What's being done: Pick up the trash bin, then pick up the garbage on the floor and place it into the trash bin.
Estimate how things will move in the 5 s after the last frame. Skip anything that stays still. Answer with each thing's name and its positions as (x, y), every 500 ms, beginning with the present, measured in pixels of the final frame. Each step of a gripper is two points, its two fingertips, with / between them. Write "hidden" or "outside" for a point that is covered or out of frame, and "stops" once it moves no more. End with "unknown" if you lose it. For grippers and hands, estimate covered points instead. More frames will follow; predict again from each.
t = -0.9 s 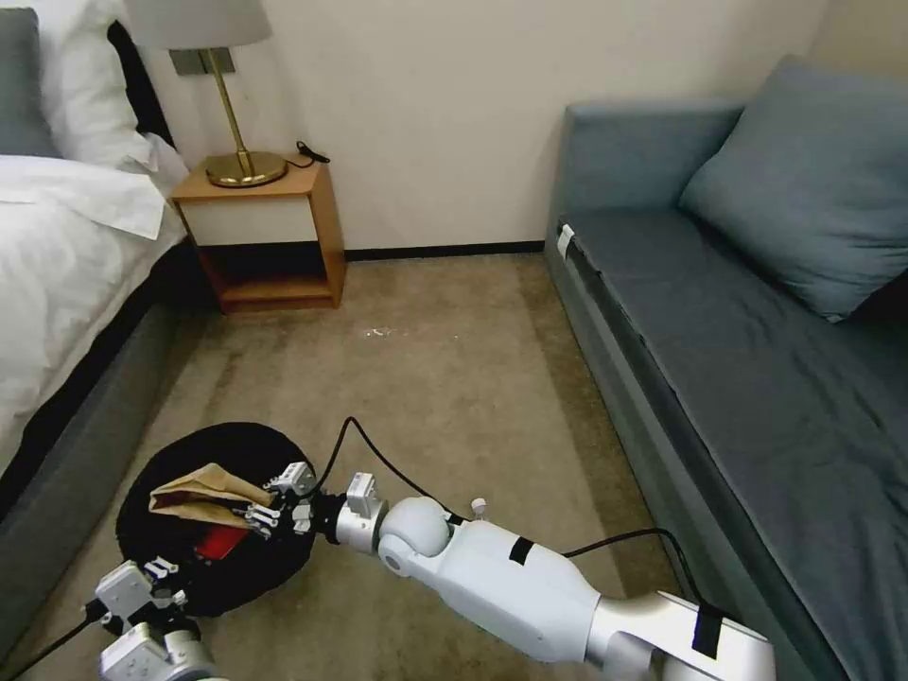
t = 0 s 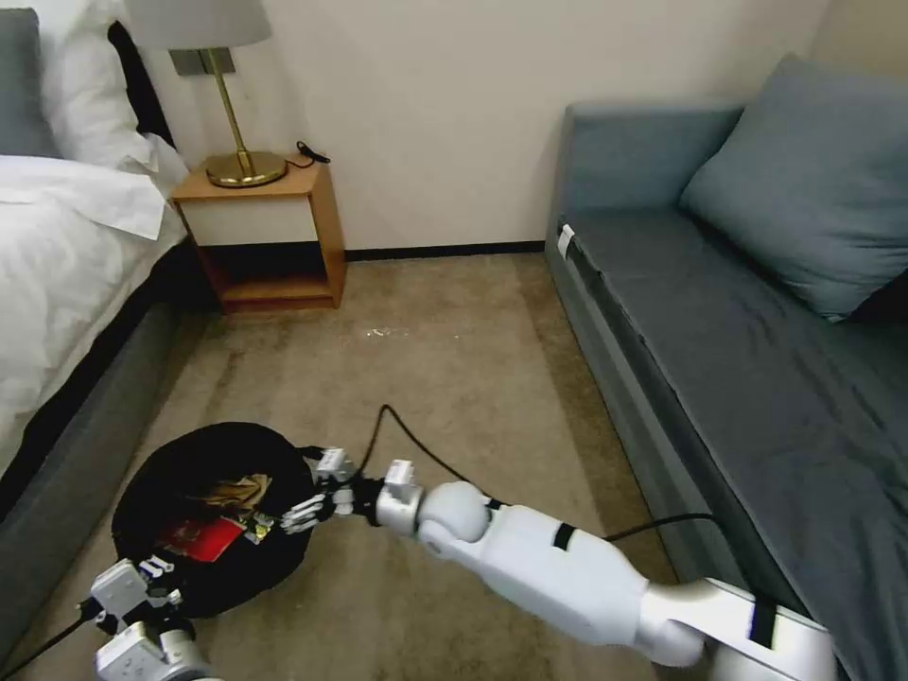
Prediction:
crumpled brown paper bag: (231, 495) (226, 495) (220, 496) (214, 498) (213, 499) (211, 498) (208, 500) (213, 501) (217, 503) (222, 504) (229, 505)
plastic bottle with green label: (490, 542) (490, 542) (490, 542) (490, 542) (490, 542) (489, 544) (470, 542) (393, 514) (316, 486) (266, 476) (258, 491)
red packet: (200, 536) (196, 535) (192, 536) (186, 539) (183, 540) (182, 539) (180, 539) (185, 540) (190, 541) (196, 543) (205, 544)
robot's left gripper: (129, 544)/(132, 542) (123, 544)/(126, 543) (121, 545)/(123, 543) (113, 548)/(116, 546) (112, 550)/(115, 548) (109, 550)/(112, 548) (104, 549)/(107, 547) (109, 548)/(112, 546) (120, 551)/(123, 549) (126, 554)/(129, 552) (138, 554)/(141, 552)
robot's right gripper: (290, 452)/(253, 507) (427, 449)/(393, 488) (484, 488)/(446, 520) (509, 518)/(469, 549) (516, 531)/(477, 560) (509, 547)/(480, 569) (497, 555)/(485, 564) (447, 482)/(440, 487) (334, 471)/(327, 479) (274, 495)/(267, 506) (293, 496)/(282, 515)

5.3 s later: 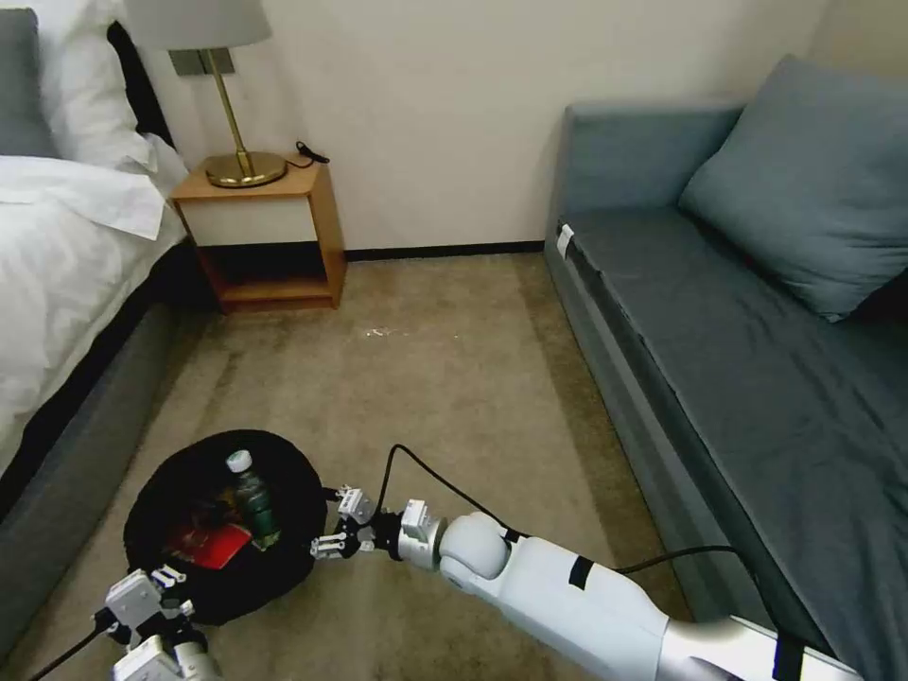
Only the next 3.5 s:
trash bin with black liner: (224, 526) (217, 526) (201, 523) (226, 529) stops
crumpled brown paper bag: (233, 505) (232, 503) (230, 504) (254, 512) (244, 515) stops
plastic bottle with green label: (253, 501) (198, 531) (200, 533) (228, 543) (207, 546) stops
red packet: (210, 545) (209, 548) (222, 549) (262, 546) hidden hidden hidden hidden
small printed snack wrapper: (264, 532) (261, 528) (261, 517) (279, 514) (272, 502) hidden hidden hidden
robot's left gripper: (140, 552)/(142, 550) (131, 553)/(133, 551) (134, 572)/(136, 569) (172, 591)/(173, 588) (158, 590)/(172, 562) (47, 599)/(113, 532) (57, 529)/(158, 488) (142, 511)/(232, 490)
robot's right gripper: (310, 494)/(289, 534) (330, 465)/(296, 521) (418, 384)/(382, 420) (435, 395)/(401, 431) (436, 398)/(402, 434) (468, 385)/(427, 411) (536, 388)/(491, 401) (561, 421)/(514, 432)

